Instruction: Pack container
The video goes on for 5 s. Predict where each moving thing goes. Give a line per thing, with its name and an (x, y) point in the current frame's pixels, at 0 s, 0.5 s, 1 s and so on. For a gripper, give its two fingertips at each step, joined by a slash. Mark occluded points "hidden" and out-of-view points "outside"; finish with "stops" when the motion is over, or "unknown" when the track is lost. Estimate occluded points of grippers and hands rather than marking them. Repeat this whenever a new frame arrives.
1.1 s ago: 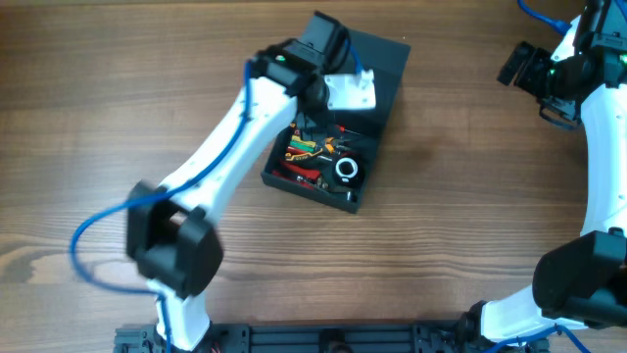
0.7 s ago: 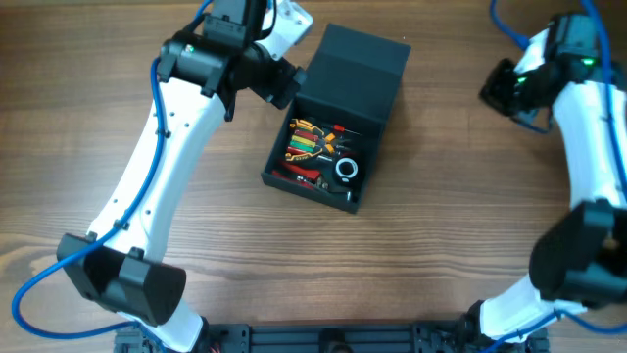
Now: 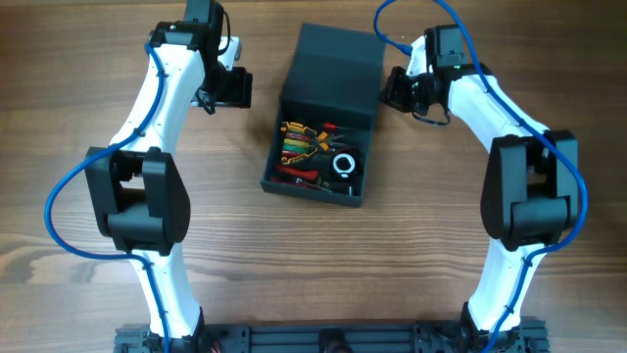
dark green hinged box: (324, 115) (318, 113) (318, 113) (316, 114) (315, 109) (315, 140) (315, 155) (315, 150) stops
robot's left gripper: (220, 100)/(250, 102) (228, 81)/(234, 80) (270, 83)/(270, 83) (284, 76)/(284, 76) (276, 53)/(276, 53) (261, 80)/(261, 80) (218, 93)/(218, 93) (269, 144)/(269, 144) (279, 162)/(279, 162) (234, 139)/(256, 143) (107, 138)/(164, 128)
robot's right gripper: (379, 97)/(379, 97) (367, 90)/(367, 90) (379, 104)/(379, 104) (356, 85)/(356, 85) (358, 68)/(358, 68) (389, 77)/(390, 77) (427, 92)/(428, 92) (358, 147)/(358, 147) (344, 157)/(344, 157) (433, 87)/(434, 87) (442, 91)/(500, 97)

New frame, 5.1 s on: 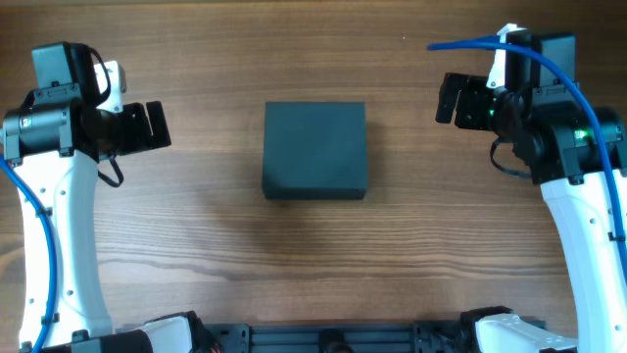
robot's left gripper: (106, 139)/(163, 128) (106, 139)/(163, 128) (105, 139)/(162, 129) (105, 139)/(162, 129) (105, 139)/(162, 129) (105, 139)/(162, 129) (104, 138)/(162, 128) (114, 147)/(185, 154) (176, 186)/(226, 191) (169, 191)/(218, 191) (169, 191)/(218, 191)
robot's right gripper: (442, 91)/(501, 97) (442, 91)/(501, 97) (478, 131)/(537, 138) (459, 178)/(505, 187) stops

